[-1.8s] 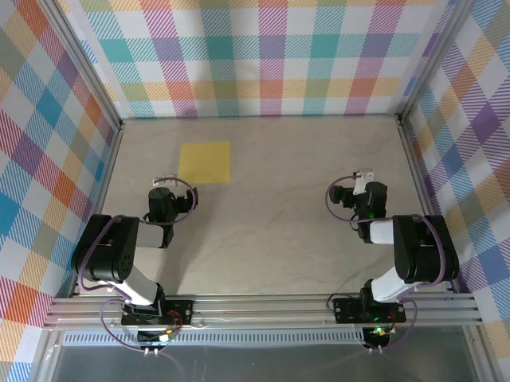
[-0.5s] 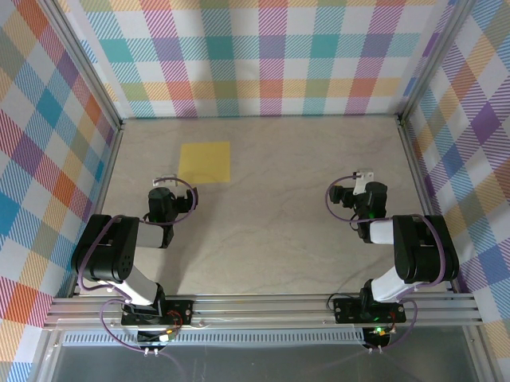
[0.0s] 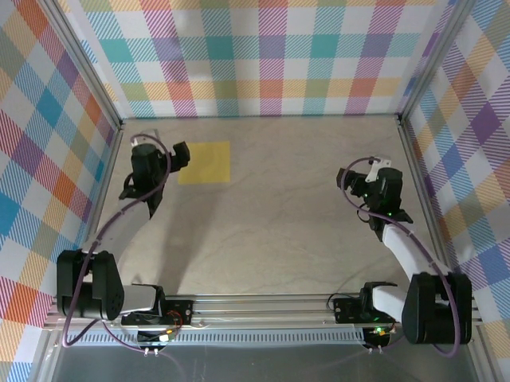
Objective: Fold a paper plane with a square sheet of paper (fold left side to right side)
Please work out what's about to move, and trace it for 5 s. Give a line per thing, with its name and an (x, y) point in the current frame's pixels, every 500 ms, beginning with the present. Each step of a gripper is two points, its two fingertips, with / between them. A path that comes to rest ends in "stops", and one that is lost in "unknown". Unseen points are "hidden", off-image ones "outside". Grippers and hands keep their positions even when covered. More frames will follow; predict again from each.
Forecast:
yellow square paper: (205, 162) (205, 162) (206, 162) (236, 189) (266, 216) (267, 217) (267, 218) (267, 217) (267, 216) (271, 213) (278, 200)
robot's left gripper: (151, 153)/(179, 146) (186, 161)/(208, 152) (198, 165)/(219, 156) (218, 189)/(240, 182) (257, 218)/(280, 212) (254, 219)/(277, 211) (248, 228)/(262, 223) (249, 228)/(262, 223) (250, 227)/(263, 223) (235, 212)/(252, 207) (225, 196)/(239, 191)
robot's right gripper: (344, 172)/(371, 175) (328, 197)/(350, 205) (327, 202)/(348, 211) (328, 206)/(349, 215) (326, 206)/(348, 217) (316, 203)/(340, 210) (280, 202)/(304, 201) (270, 201)/(294, 199) (271, 213)/(287, 211) (276, 209)/(283, 209) (278, 192)/(283, 192)

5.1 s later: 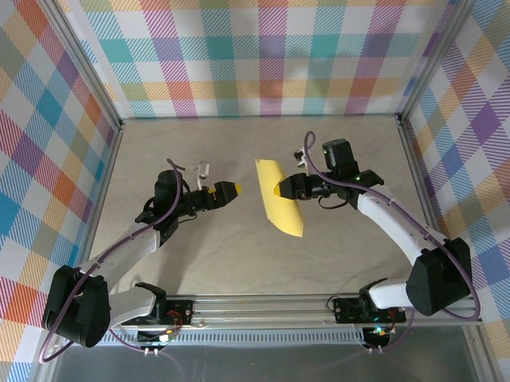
yellow square paper: (279, 197) (258, 197) (259, 205) (260, 216) (259, 223) (260, 223) (266, 222) stops
robot's left gripper: (227, 192)/(240, 189) (243, 190)/(249, 191) (245, 194)/(245, 194) (241, 213)/(241, 213) (239, 219)/(240, 219) (239, 218)/(243, 217) (250, 214)/(258, 211) (261, 220)/(270, 217) (264, 215)/(267, 214) stops
robot's right gripper: (275, 193)/(279, 192) (262, 191)/(264, 190) (268, 189)/(274, 188) (275, 199)/(289, 200) (277, 216)/(284, 217) (283, 224)/(283, 224) (283, 224)/(283, 224) (281, 224)/(282, 224) (280, 223)/(281, 224) (280, 215)/(285, 216) (273, 215)/(281, 218)

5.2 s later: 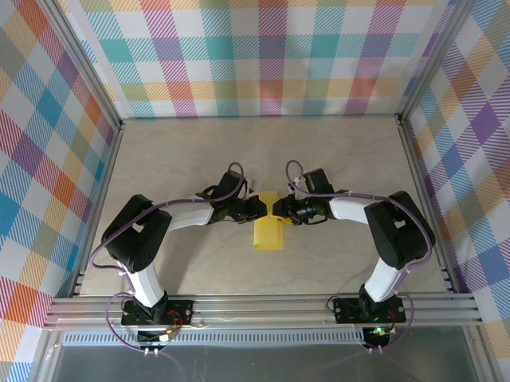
robot's left gripper: (266, 214)/(268, 213) (263, 216)/(267, 215) (251, 216)/(264, 214) (254, 218)/(264, 217) stops
robot's right gripper: (271, 215)/(278, 218) (275, 219)/(275, 219) (277, 221)/(277, 221) (277, 221)/(278, 221) (279, 215)/(287, 218) (283, 209)/(293, 212) (283, 210)/(294, 214) stops

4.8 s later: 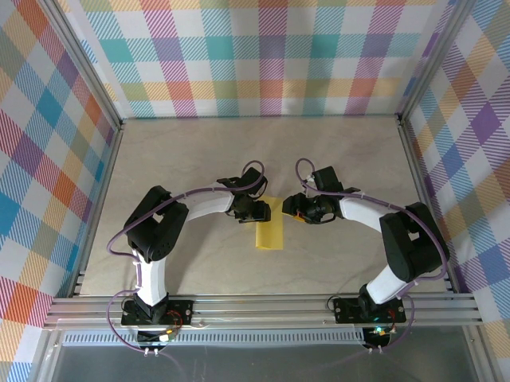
robot's left gripper: (254, 220)/(266, 220) (254, 220)/(266, 220) (254, 220)/(266, 220) (254, 220)/(266, 220) (254, 220)/(266, 220) (254, 220)/(266, 220) (254, 220)/(266, 220) (253, 219)/(268, 219) (258, 206)/(269, 207) (263, 221)/(265, 221) (260, 224)/(262, 224)
robot's right gripper: (283, 212)/(293, 216) (282, 216)/(288, 219) (280, 220)/(285, 223) (280, 220)/(285, 222) (280, 220)/(285, 222) (280, 220)/(285, 222) stops

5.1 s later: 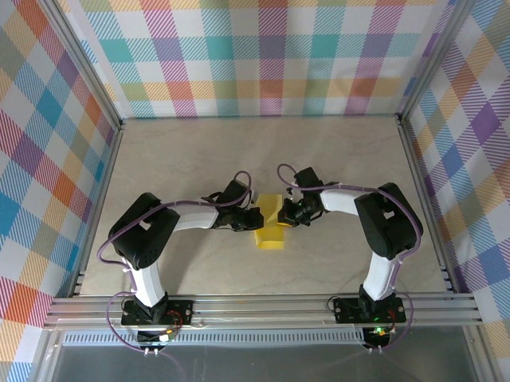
robot's left gripper: (260, 224)/(261, 224) (250, 226)/(251, 226) (262, 220)/(263, 220) (262, 224)/(262, 224) (262, 224)/(263, 224) (263, 224)/(263, 224) (263, 226)/(263, 226) (258, 235)/(258, 235) (252, 249)/(252, 249) (259, 235)/(259, 235) (261, 237)/(262, 237)
robot's right gripper: (281, 223)/(281, 224) (281, 223)/(281, 223) (281, 223)/(281, 223) (280, 223)/(280, 223) (273, 218)/(273, 218) (266, 216)/(266, 216) stops

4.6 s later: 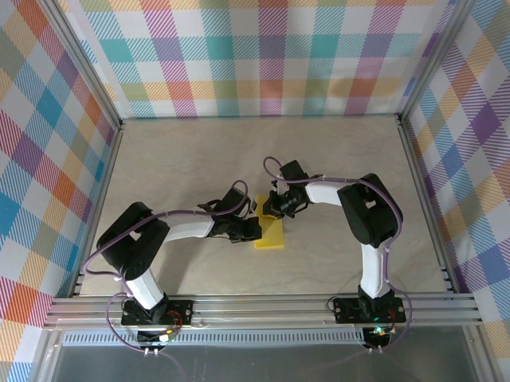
robot's left gripper: (260, 236)/(261, 236) (260, 238)/(261, 238) (253, 250)/(253, 250) (256, 221)/(256, 221) (259, 224)/(259, 224) (259, 226)/(259, 226) (259, 226)/(260, 226) (262, 222)/(262, 222) (264, 219)/(265, 219) stops
robot's right gripper: (265, 215)/(265, 216) (265, 216)/(265, 216) (265, 216)/(265, 216) (264, 215)/(265, 215) (264, 215)/(264, 215) (265, 213)/(266, 213) (268, 229)/(268, 229) (269, 237)/(269, 237) stops

